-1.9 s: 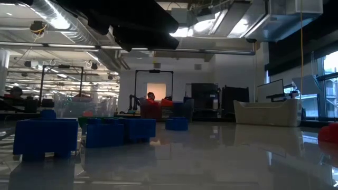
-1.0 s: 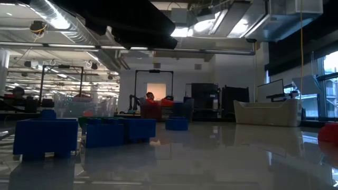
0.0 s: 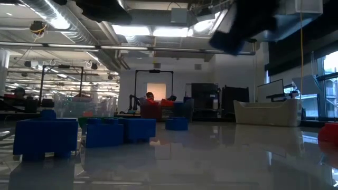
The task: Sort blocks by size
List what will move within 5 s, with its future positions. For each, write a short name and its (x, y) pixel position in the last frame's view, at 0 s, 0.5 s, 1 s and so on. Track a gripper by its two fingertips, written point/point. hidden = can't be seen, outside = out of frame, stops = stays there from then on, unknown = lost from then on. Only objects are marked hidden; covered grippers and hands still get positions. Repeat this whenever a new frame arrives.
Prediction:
blue building block: (226, 43) (189, 52) (179, 81) (175, 88) (176, 99) stops
robot's left gripper: (131, 21)/(117, 9) (133, 25)/(121, 16) (133, 58)/(124, 56) (133, 70)/(127, 71) (118, 62)/(110, 58) (69, 69)/(56, 60) outside outside outside outside outside
robot's right gripper: (228, 43)/(231, 46) (189, 52)/(192, 53) (179, 79)/(182, 80) (174, 86)/(178, 87) (174, 61)/(179, 67) (196, 17)/(196, 30) (215, 21)/(210, 40) (217, 31)/(209, 49) stops

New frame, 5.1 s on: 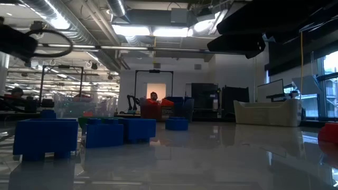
long blue building block: hidden hidden (9, 122) (9, 122) (9, 122) (10, 123) (24, 118) (53, 107) (117, 82) (144, 77) (150, 82)
robot's left gripper: outside (15, 91)/(1, 90) outside/(9, 99) outside/(13, 108) outside/(19, 107) outside/(15, 122) (6, 132)/(11, 136) (51, 118)/(44, 122) (127, 82)/(128, 83) (146, 79)/(149, 79) (150, 81)/(154, 81)
robot's right gripper: (217, 31)/(208, 48) (217, 32)/(209, 49) (218, 32)/(209, 49) (218, 32)/(209, 49) (218, 32)/(209, 49) (218, 32)/(209, 49) (218, 32)/(209, 49) (218, 33)/(209, 49) (219, 37)/(210, 51) (217, 42)/(209, 52) (209, 59)/(205, 63)

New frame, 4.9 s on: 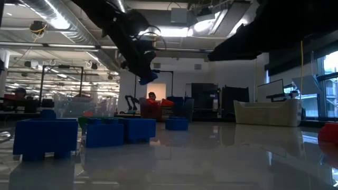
long blue building block: (148, 79) (157, 94) hidden hidden hidden hidden hidden hidden hidden hidden hidden
robot's left gripper: (148, 80)/(152, 80) (157, 94)/(161, 95) (158, 95)/(164, 96) (143, 68)/(148, 67) (83, 53)/(83, 46) outside outside outside outside outside outside
robot's right gripper: (213, 54)/(208, 59) (203, 79)/(201, 79) (204, 80)/(202, 80) (205, 80)/(201, 79) (207, 79)/(201, 80) (205, 75)/(200, 78) (208, 71)/(200, 76) stops

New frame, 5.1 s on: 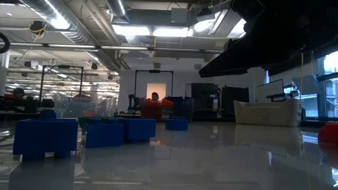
blue building block: hidden (3, 78) (128, 55) (154, 65) (157, 75) (160, 85) (160, 92) (156, 96) (154, 99) stops
robot's left gripper: outside outside (129, 63)/(133, 60) (154, 72)/(158, 70) (155, 86)/(158, 84) (159, 93)/(162, 92) (161, 92)/(165, 91) (156, 94)/(163, 93) (157, 69)/(164, 66) (137, 39)/(142, 33) (81, 11)/outside
robot's right gripper: (208, 69)/(200, 75) (208, 69)/(200, 75) (207, 69)/(199, 75) (207, 70)/(199, 75) (203, 72)/(197, 76) (201, 75)/(195, 77) (203, 79)/(197, 81) stops

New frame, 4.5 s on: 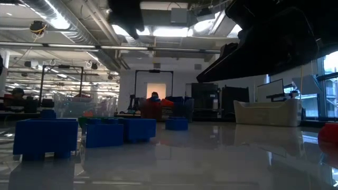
robot's left gripper: (137, 39)/(142, 33) (81, 11)/outside outside outside outside outside outside outside outside outside outside

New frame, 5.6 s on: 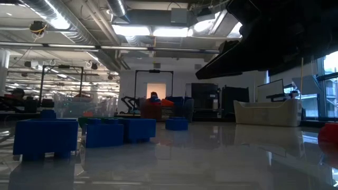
blue building block: hidden hidden hidden (95, 36) (140, 54) (162, 77) (162, 89) (162, 93) (163, 97) hidden hidden
robot's left gripper: outside outside outside (81, 39)/(82, 32) (160, 51)/(165, 48) (163, 77)/(167, 77) (165, 84)/(170, 83) (163, 90)/(168, 90) (164, 95)/(169, 95) (165, 94)/(172, 93) (164, 68)/(170, 67)
robot's right gripper: (205, 72)/(196, 77) (205, 72)/(196, 76) (205, 72)/(196, 76) (205, 72)/(196, 76) (202, 72)/(196, 76) (203, 74)/(196, 76) (198, 78)/(192, 79) (200, 82)/(194, 82) stops

